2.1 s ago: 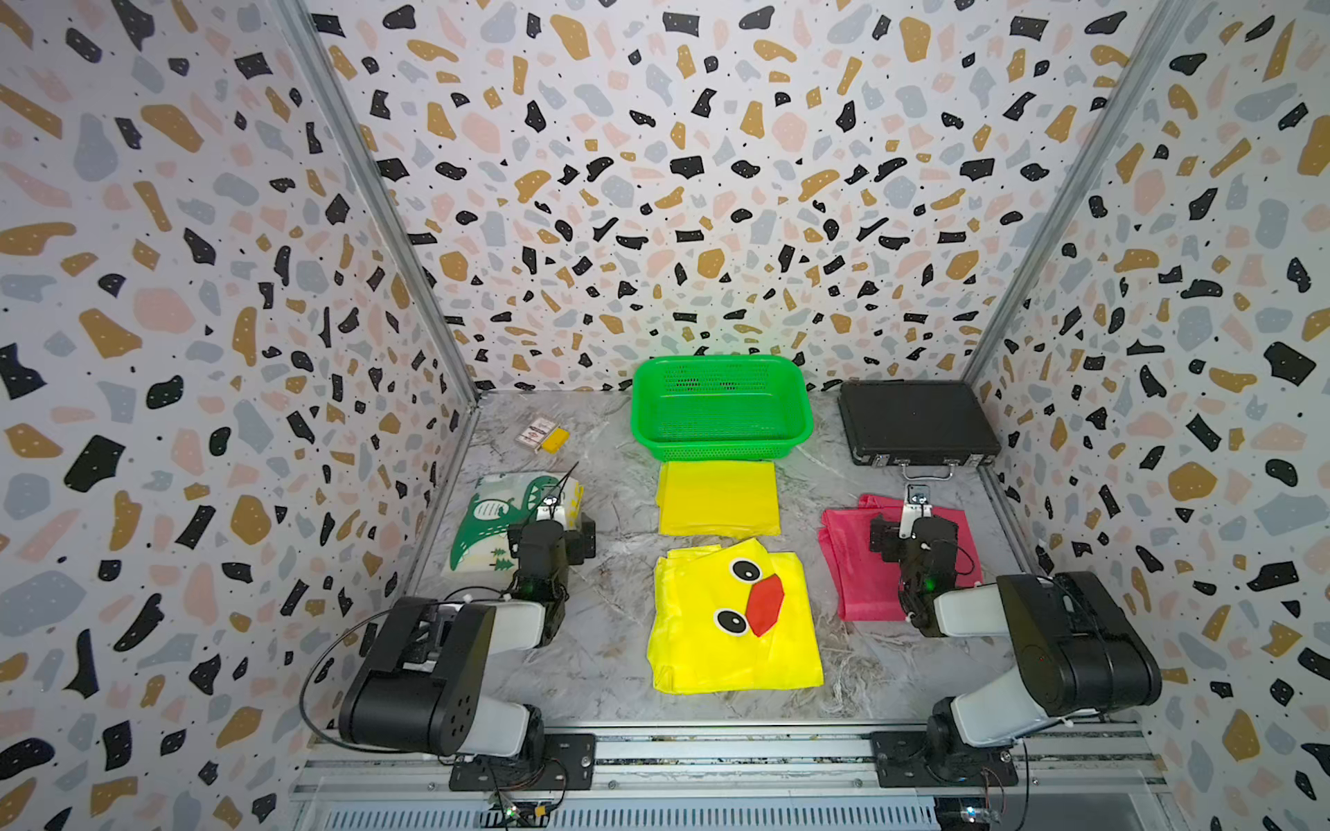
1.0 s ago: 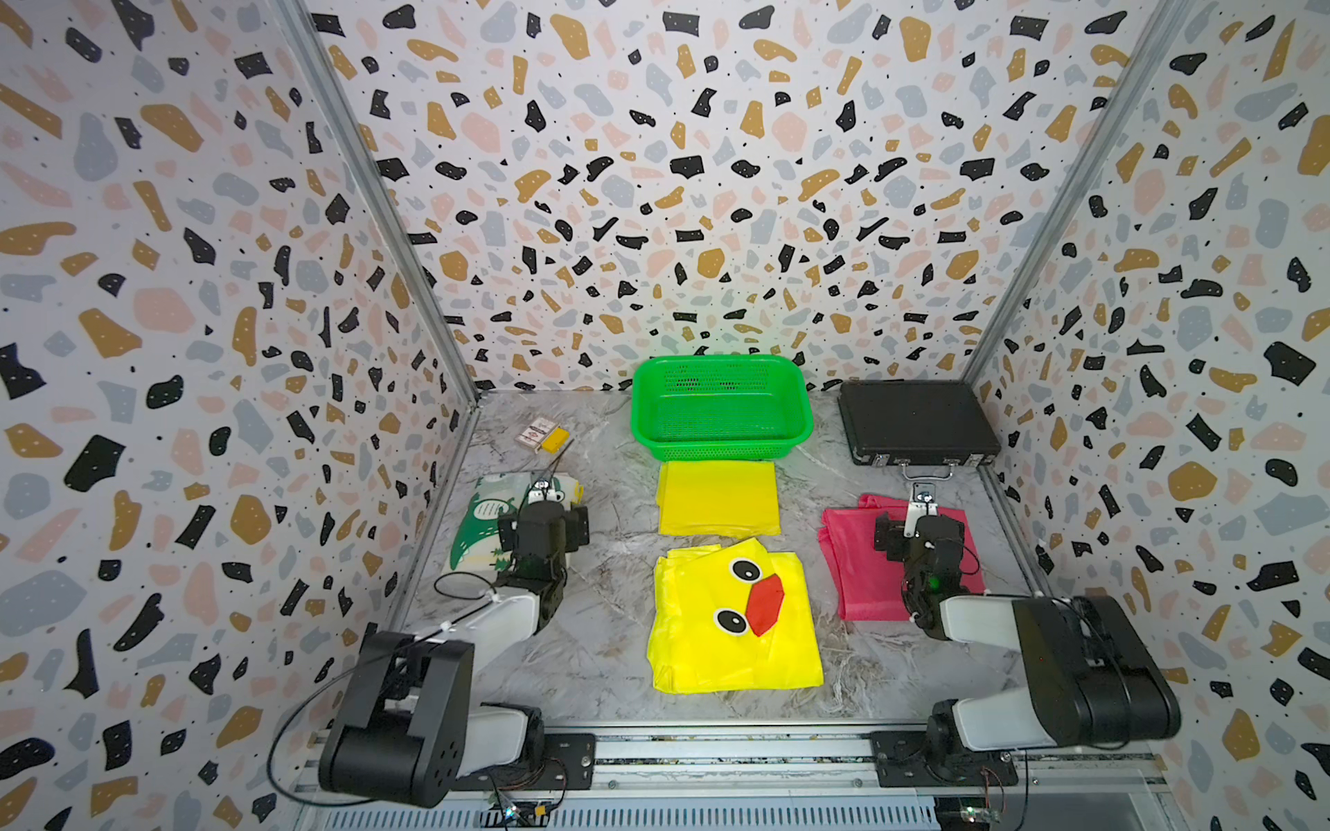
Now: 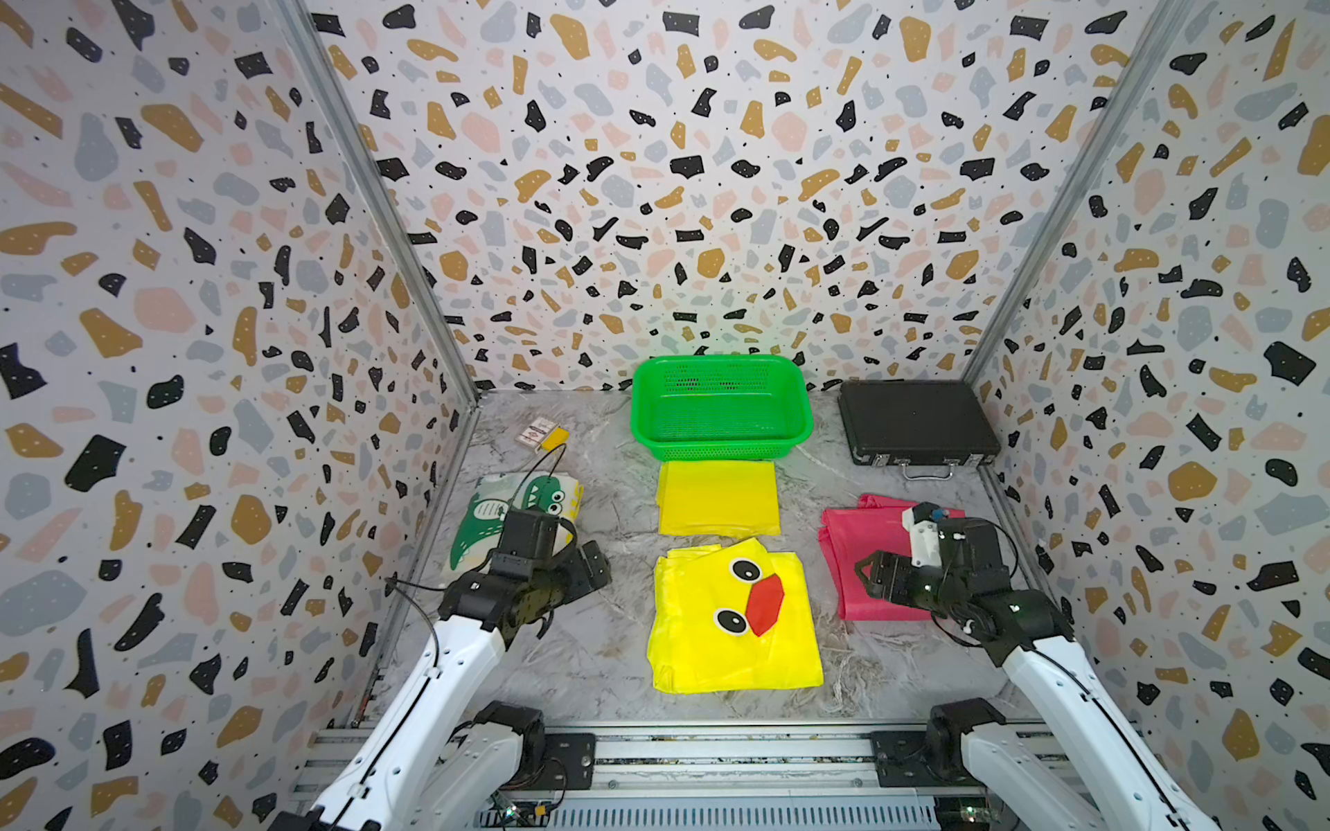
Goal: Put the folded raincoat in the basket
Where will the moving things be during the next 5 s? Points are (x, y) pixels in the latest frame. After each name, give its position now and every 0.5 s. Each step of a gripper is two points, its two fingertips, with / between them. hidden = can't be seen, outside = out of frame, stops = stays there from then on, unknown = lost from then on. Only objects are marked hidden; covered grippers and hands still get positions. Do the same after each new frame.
yellow duck-face raincoat: (734, 619) (734, 619) (734, 619) (734, 619) (734, 619) (734, 619) (735, 621) (737, 621) (740, 605) (737, 571) (734, 521)
left gripper: (598, 544)/(611, 578) (636, 565)/(643, 604) (662, 579)/(664, 614) (670, 586)/(674, 621) (678, 590)/(679, 623) (676, 590)/(679, 622) (672, 598)/(673, 618) (672, 599)/(672, 612) (675, 583)/(675, 595) (684, 543)/(684, 556) (693, 486)/(693, 499)
right gripper: (864, 557)/(862, 588) (843, 588)/(837, 615) (825, 602)/(817, 627) (812, 599)/(803, 627) (804, 600)/(796, 627) (803, 602)/(796, 627) (805, 612)/(801, 628) (808, 615)/(807, 628) (811, 601)/(811, 614) (808, 569)/(808, 581) (802, 521)/(801, 533)

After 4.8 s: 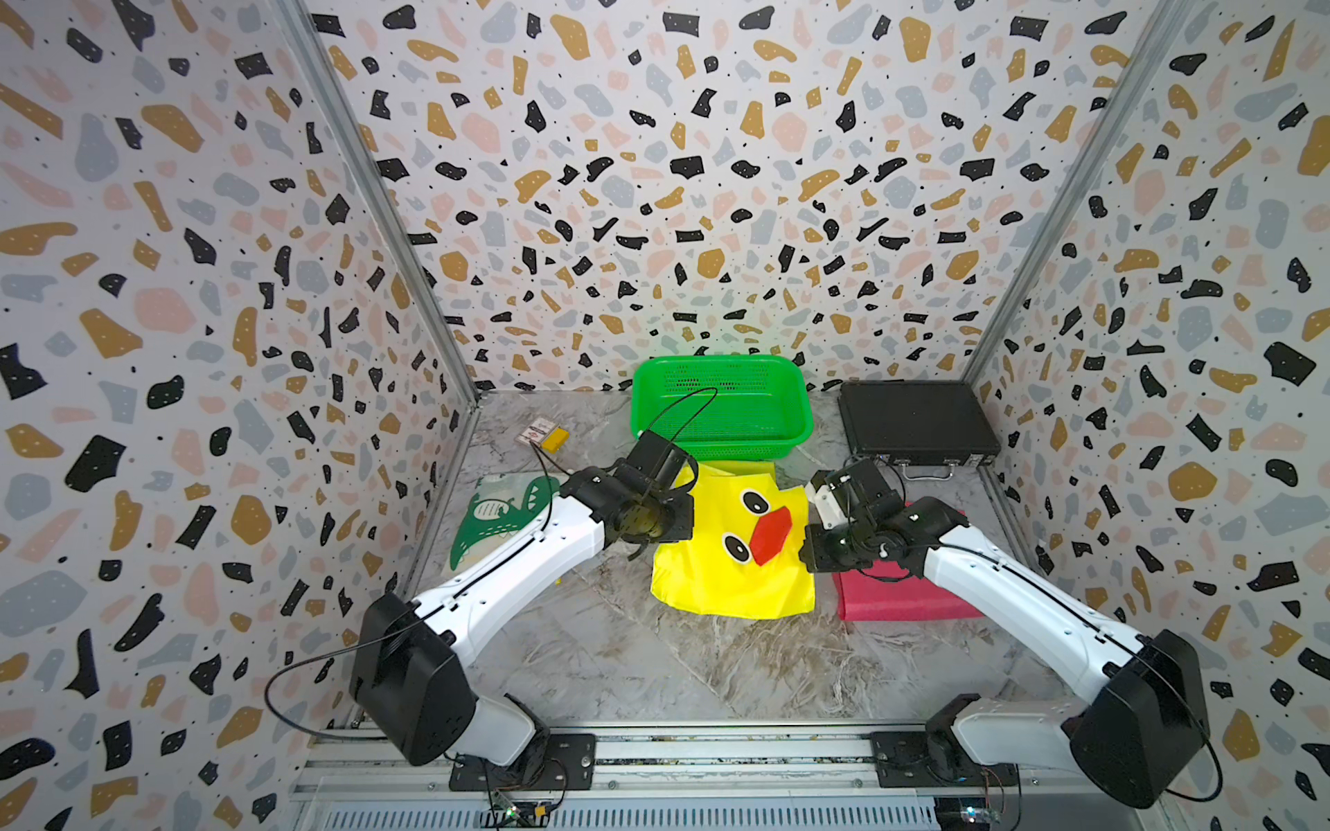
yellow duck-face raincoat: (734, 546) (736, 484) (731, 434) (728, 413) (719, 402) (715, 397) (713, 405) stops
left gripper: (694, 511)/(694, 524) (692, 449)/(692, 461) (683, 402)/(683, 414) (678, 385)/(678, 398) (669, 383)/(669, 395) (668, 379)/(669, 395) (672, 373)/(678, 397) (663, 369)/(670, 393) (669, 414)/(679, 441) (692, 487)/(700, 515) (697, 524)/(705, 553)
right gripper: (802, 546)/(802, 559) (802, 482)/(800, 494) (794, 430)/(792, 442) (786, 411)/(784, 421) (777, 404)/(775, 415) (774, 399)/(771, 413) (780, 388)/(771, 410) (796, 375)/(786, 398) (823, 445)/(813, 470) (851, 513)/(844, 541) (855, 536)/(851, 568)

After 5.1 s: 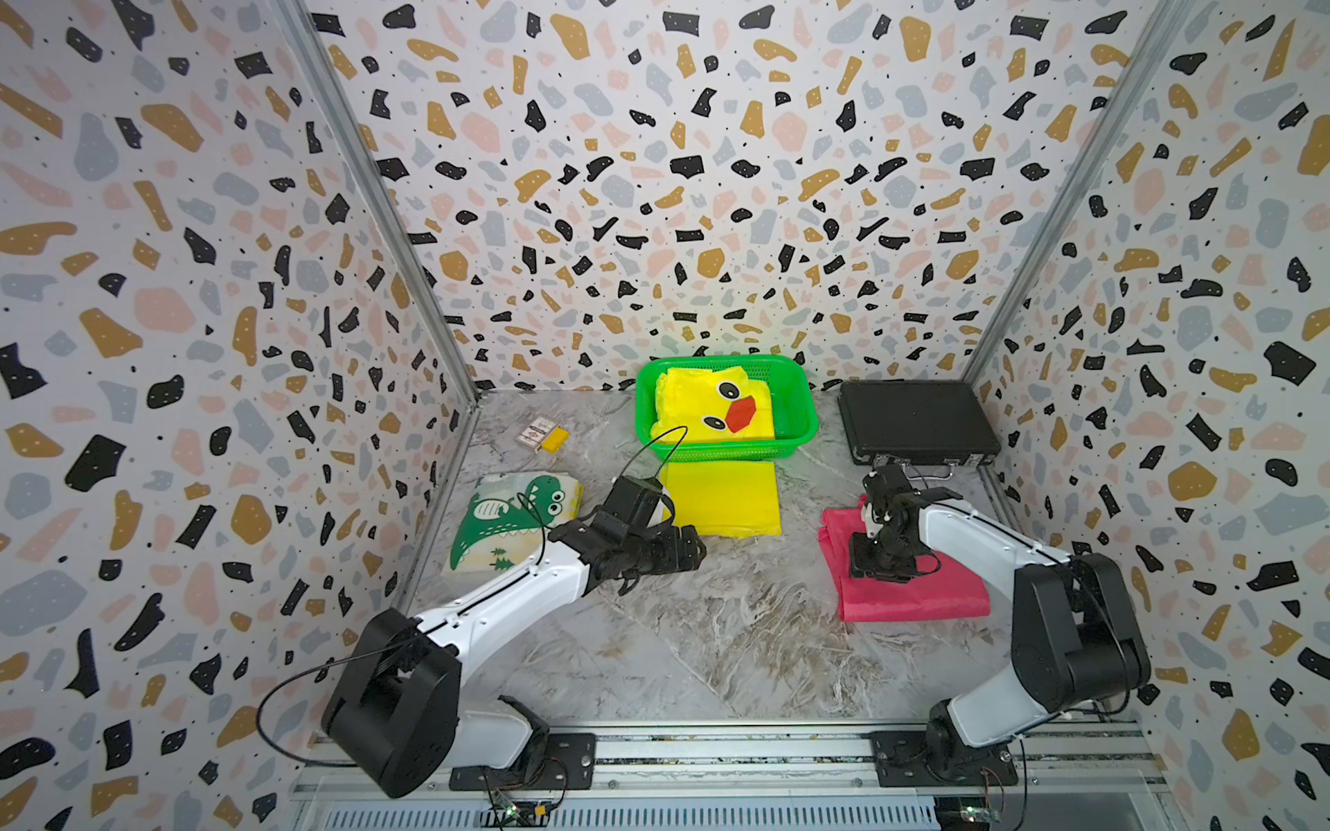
pink folded raincoat: (904, 561) (904, 561) (902, 563) (898, 566) (869, 587) (847, 624) (802, 606) stops
left gripper: (696, 530)/(705, 559) (696, 532)/(705, 561) (698, 530)/(706, 559) (696, 538)/(706, 566) (696, 545)/(704, 574) (691, 550)/(701, 581) (673, 576)/(684, 607) (679, 587)/(693, 616) (717, 583)/(727, 614) (743, 587)/(751, 618) (752, 584)/(761, 615)
right gripper: (854, 538)/(850, 571) (835, 546)/(831, 582) (887, 519)/(884, 543) (877, 535)/(877, 550) (849, 557)/(849, 572) (827, 591)/(826, 606) (792, 573)/(786, 595) (813, 544)/(807, 575) (878, 548)/(871, 579) (865, 564)/(856, 595) (857, 573)/(847, 604)

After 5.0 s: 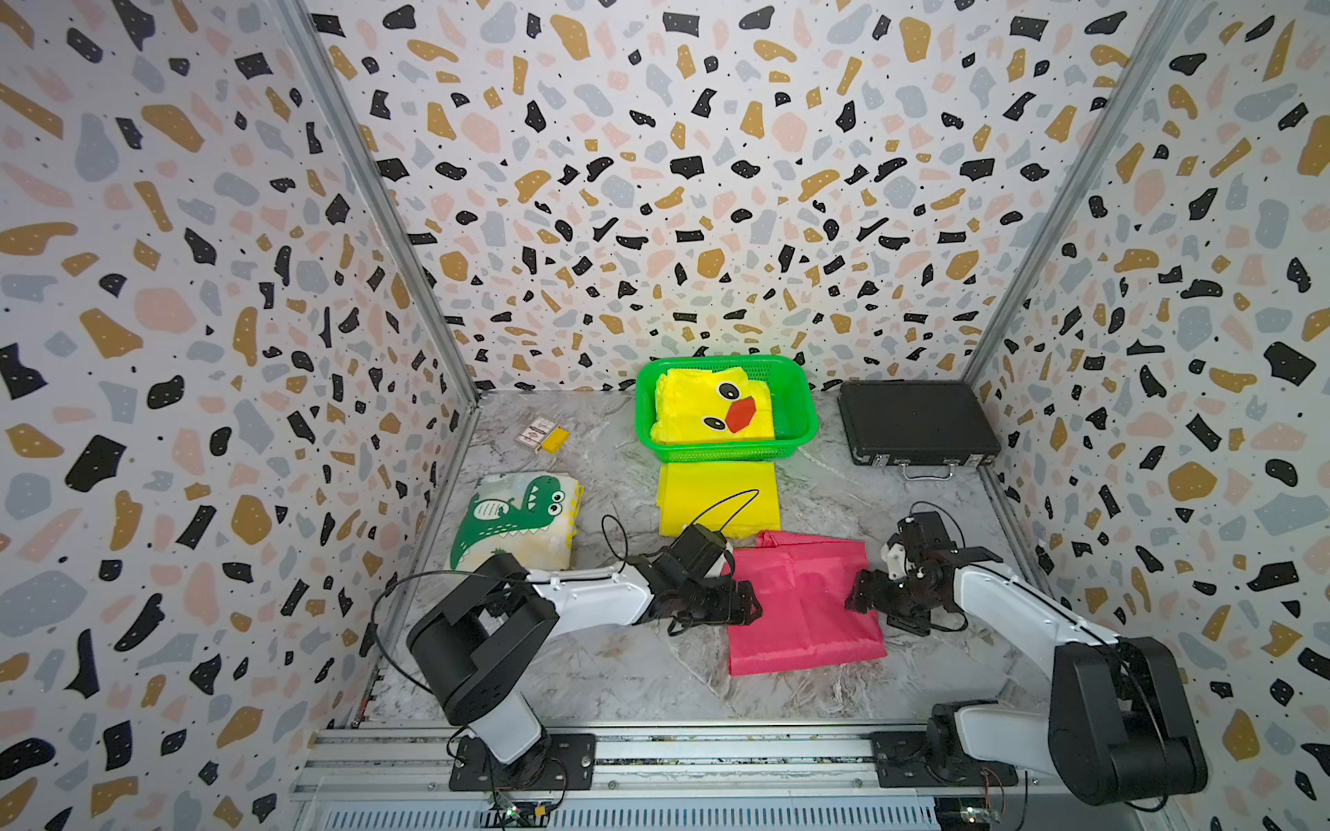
pink folded raincoat: (798, 602) (798, 602) (796, 605) (794, 611) (790, 587) (778, 534) (757, 453) (742, 411) (730, 399) (723, 401) (719, 401)
left gripper: (752, 584)/(761, 615) (752, 582)/(761, 613) (744, 592)/(744, 609) (742, 594)/(742, 609) (735, 576)/(735, 591) (727, 528)/(727, 542) (711, 443)/(711, 457) (699, 403)/(699, 415) (686, 391)/(687, 405) (675, 384)/(683, 405) (672, 359)/(680, 385)
right gripper: (858, 573)/(848, 605) (846, 567)/(835, 598) (846, 594)/(839, 611) (846, 602)/(839, 617) (844, 578)/(838, 591) (830, 521)/(824, 533) (809, 443)/(803, 454) (791, 402)/(785, 412) (780, 387)/(773, 399) (781, 381)/(771, 399) (798, 362)/(788, 382)

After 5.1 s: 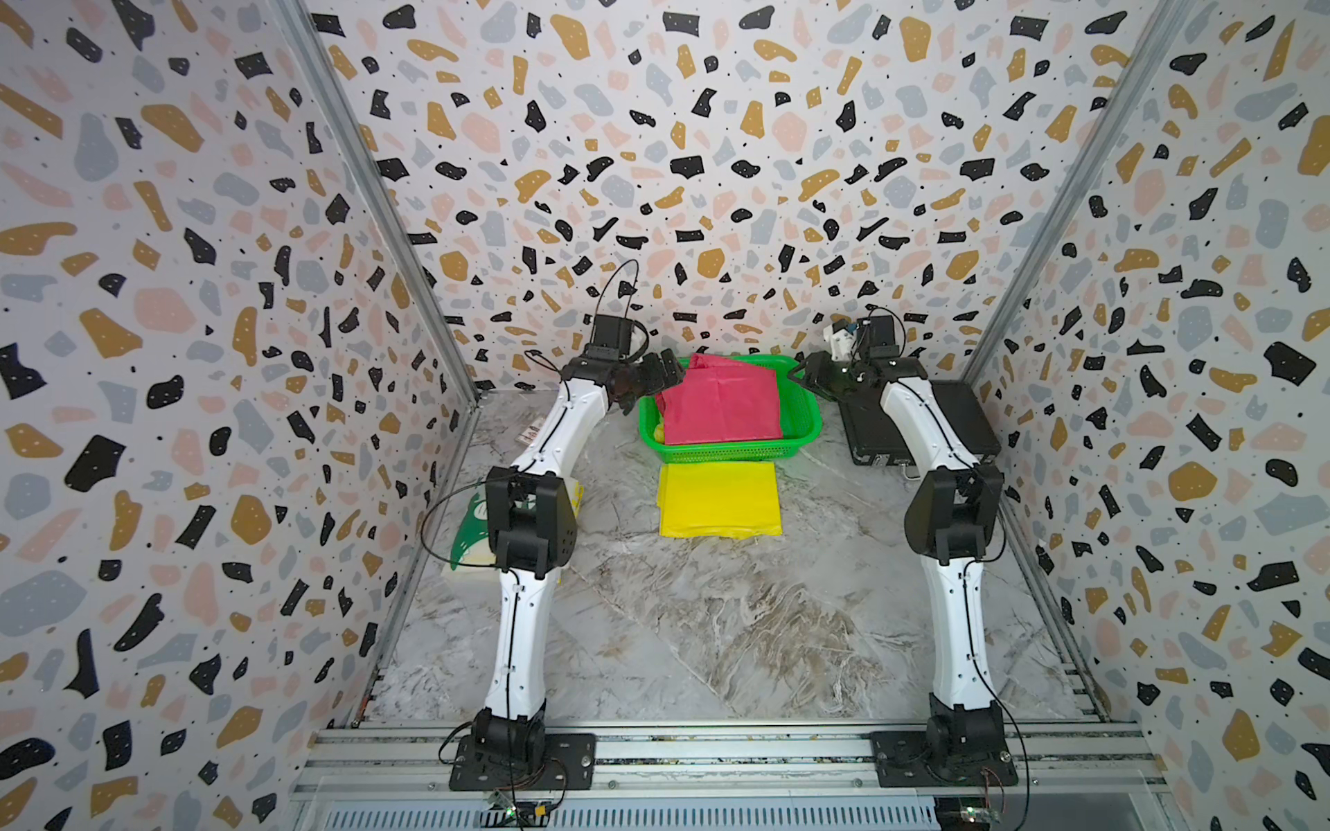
plain yellow folded raincoat: (719, 499) (719, 499) (719, 499) (719, 499) (719, 499) (719, 499) (729, 508) (753, 532) (769, 553) stops
left gripper: (671, 353)/(679, 380) (681, 348)/(697, 371) (692, 360)/(708, 379) (677, 361)/(692, 384) (639, 456)/(651, 487) (619, 505)/(631, 539) (618, 521)/(631, 555) (640, 531)/(652, 564) (680, 539)/(689, 569) (706, 528)/(714, 557) (713, 528)/(719, 556)
right gripper: (802, 357)/(792, 378) (811, 386)/(799, 408) (811, 418)/(800, 441) (806, 431)/(794, 454) (786, 478)/(777, 504) (746, 484)/(741, 511) (744, 504)/(743, 531) (778, 526)/(778, 556) (817, 530)/(815, 563) (836, 527)/(827, 558) (828, 532)/(820, 563)

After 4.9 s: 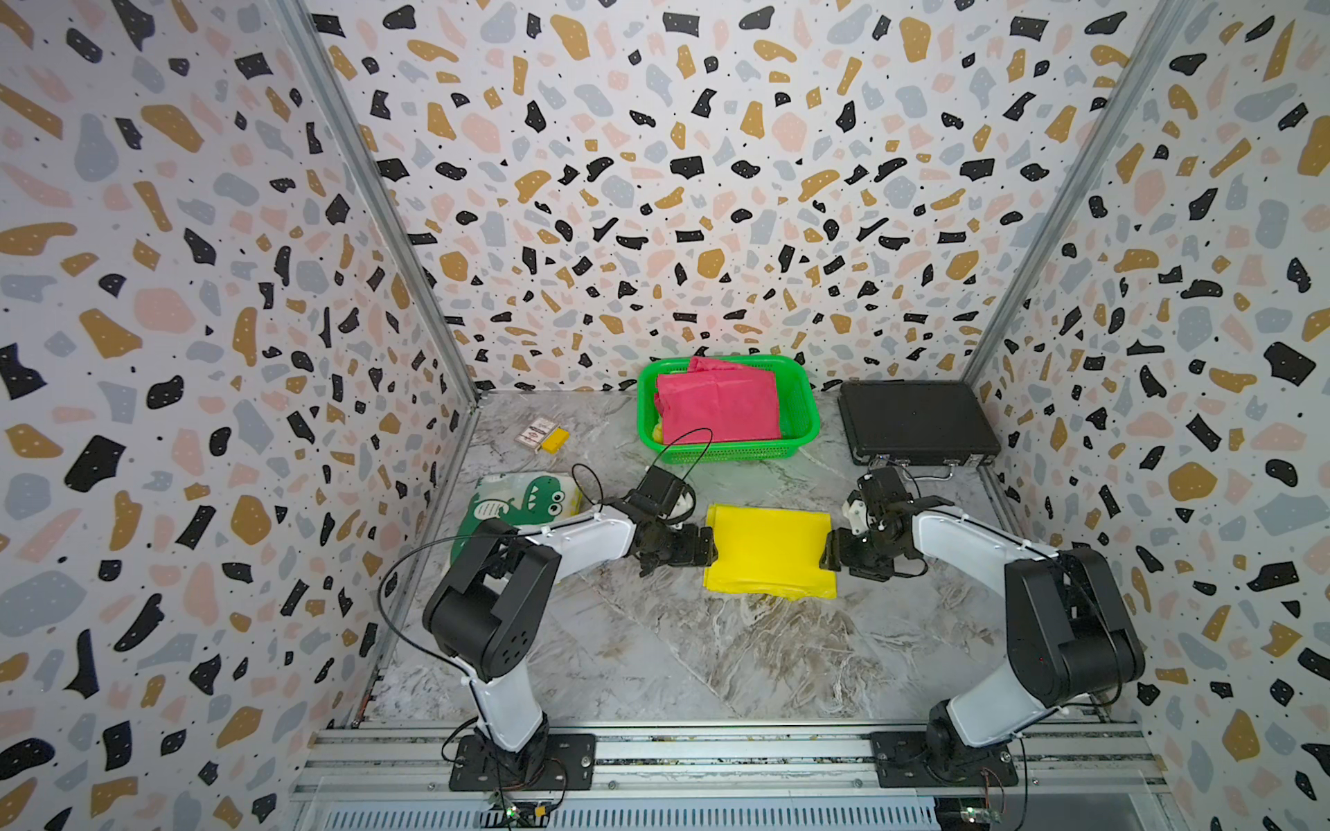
plain yellow folded raincoat: (769, 553) (769, 553) (768, 553) (767, 554) (766, 557) (761, 541) (748, 483) (737, 431) (725, 408) stops
left gripper: (711, 530)/(717, 557) (721, 521)/(725, 551) (725, 522)/(728, 547) (721, 528)/(722, 545) (719, 531)/(719, 544) (714, 514)/(714, 526) (701, 460)/(701, 473) (690, 411)/(690, 423) (679, 387)/(681, 405) (667, 372)/(673, 398) (655, 361)/(663, 390)
right gripper: (829, 532)/(821, 563) (825, 532)/(817, 563) (821, 533)/(814, 560) (818, 541)/(813, 559) (815, 546)/(812, 560) (811, 530)/(809, 543) (801, 480)/(798, 491) (786, 431)/(782, 442) (776, 402)/(769, 415) (780, 383)/(769, 401) (798, 368)/(786, 391)

